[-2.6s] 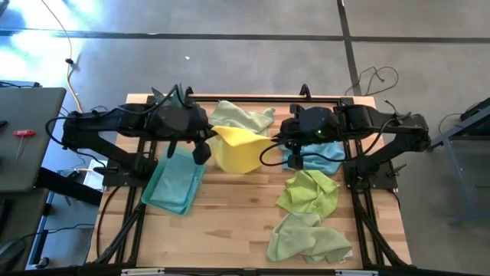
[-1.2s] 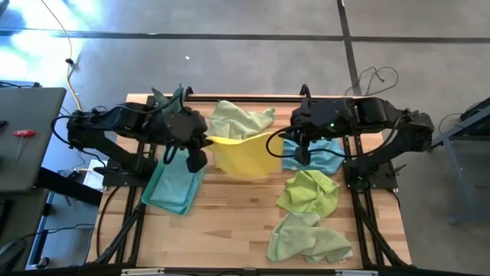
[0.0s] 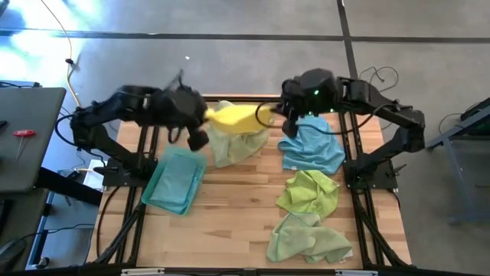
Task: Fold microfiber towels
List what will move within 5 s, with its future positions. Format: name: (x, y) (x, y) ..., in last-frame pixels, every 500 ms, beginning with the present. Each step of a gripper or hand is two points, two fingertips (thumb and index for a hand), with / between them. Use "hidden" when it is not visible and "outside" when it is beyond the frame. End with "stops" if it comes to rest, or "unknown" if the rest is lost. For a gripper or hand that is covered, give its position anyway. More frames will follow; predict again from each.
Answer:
yellow microfiber towel: (240, 118) (238, 154) (241, 183) (242, 202) (240, 200) (242, 197) (243, 193) (241, 191) (239, 190) stops
robot's left gripper: (212, 122)/(212, 122) (212, 185)/(212, 185) (222, 229)/(222, 229) (221, 250)/(221, 250) (218, 229)/(218, 229) (216, 203)/(216, 203) (216, 187)/(216, 187) (216, 179)/(216, 179) (209, 177)/(209, 177) (211, 176)/(212, 181) (209, 162)/(211, 170)
robot's right gripper: (270, 111)/(270, 111) (274, 167)/(274, 167) (278, 206)/(278, 206) (280, 227)/(280, 227) (272, 214)/(272, 214) (270, 188)/(270, 188) (268, 174)/(268, 174) (265, 171)/(265, 171) (265, 172)/(265, 170) (260, 173)/(262, 168) (259, 169)/(261, 164)

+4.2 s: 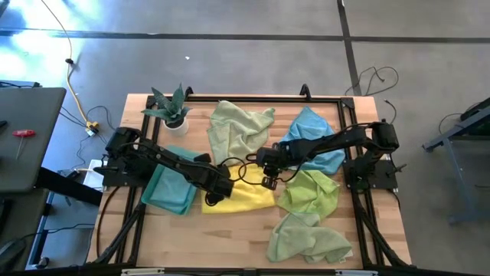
hand on the left: outside outside outside outside outside outside (418, 198)/(415, 203) (420, 153)/(417, 158) outside outside outside
robot's left gripper: (212, 177)/(212, 177) (211, 172)/(213, 179) (207, 163)/(209, 171) (209, 167)/(213, 175) (208, 172)/(213, 180) stops

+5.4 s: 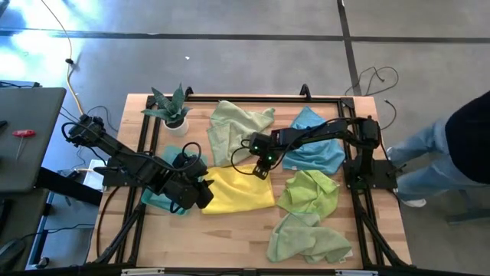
hand on the right: outside outside outside outside outside (471, 110)/(467, 110) (473, 134)/(471, 130) (460, 144)/(456, 139) outside outside outside
robot's left gripper: (209, 174)/(214, 181) (209, 174)/(214, 181) (209, 174)/(214, 181) (208, 186)/(214, 191) (214, 210)/(217, 219) (226, 224)/(228, 233) (230, 221)/(232, 230) stops
robot's right gripper: (259, 168)/(260, 167) (264, 168)/(264, 168) (264, 167)/(265, 166) (268, 170)/(272, 163) (266, 188)/(268, 179) (271, 209)/(269, 200) (271, 209)/(269, 200) (269, 206)/(268, 198) (269, 207)/(268, 200) (272, 209)/(270, 200) (270, 205)/(269, 197)

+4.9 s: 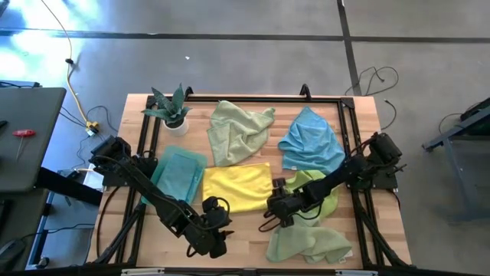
yellow microfiber towel: (237, 188) (239, 189) (244, 193) (243, 197) (237, 199) (234, 199) (235, 199) (239, 205) (243, 209) (239, 211) (232, 216)
robot's left gripper: (232, 223)/(234, 232) (231, 223)/(234, 232) (230, 216)/(233, 225) (219, 222)/(222, 228) (216, 225)/(219, 229) (217, 221)/(220, 225) (222, 204)/(224, 206) (254, 219)/(255, 219) (252, 221)/(252, 221) (222, 226)/(222, 226) (214, 228)/(214, 228)
robot's right gripper: (270, 205)/(269, 197) (271, 202)/(270, 201) (278, 203)/(278, 203) (260, 203)/(260, 203) (247, 205)/(247, 205) (236, 203)/(236, 203) (245, 211)/(245, 211) (258, 213)/(258, 213) (258, 215)/(258, 215) (245, 219)/(245, 219) (234, 228)/(234, 228)

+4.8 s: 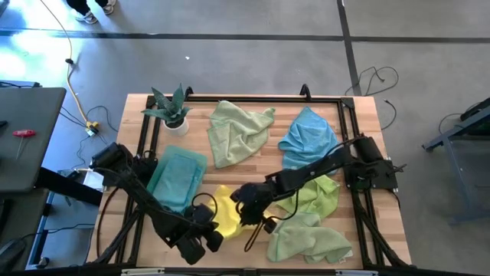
yellow microfiber towel: (234, 213) (230, 219) (229, 222) (220, 222) (209, 223) (207, 227) (201, 229) stops
robot's left gripper: (218, 226)/(218, 226) (209, 234)/(209, 234) (214, 223)/(214, 223) (213, 242)/(213, 242) (204, 242)/(204, 242) (200, 237)/(200, 237) (193, 250)/(193, 250) (197, 249)/(197, 249) (195, 250)/(195, 250) (193, 247)/(193, 247) (190, 252)/(190, 252)
robot's right gripper: (240, 225)/(240, 225) (225, 230)/(225, 230) (228, 231)/(228, 231) (225, 221)/(225, 221) (206, 224)/(206, 224) (207, 237)/(207, 237) (201, 235)/(201, 235) (197, 238)/(195, 236) (194, 227)/(190, 219) (225, 218)/(222, 212) (233, 215)/(231, 208)

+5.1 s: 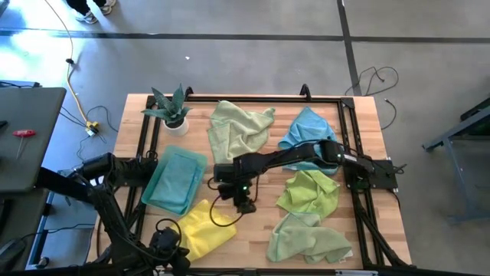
yellow microfiber towel: (201, 231) (202, 231) (221, 221) (240, 212) (253, 202) stops
robot's left gripper: (189, 252)/(189, 252) (183, 237)/(183, 237) (191, 241)/(191, 241) (223, 223)/(223, 223) (238, 204)/(238, 204) (228, 216)/(228, 216) (237, 223)/(237, 223) (243, 215)/(243, 215) stops
robot's right gripper: (238, 212)/(236, 206) (242, 204)/(240, 197) (232, 207)/(233, 200) (249, 204)/(250, 196) (278, 188)/(279, 180) (278, 194)/(280, 188) (280, 199)/(284, 194) (272, 204)/(276, 199) (275, 212)/(277, 208) (270, 207)/(270, 207) (264, 208)/(264, 208)

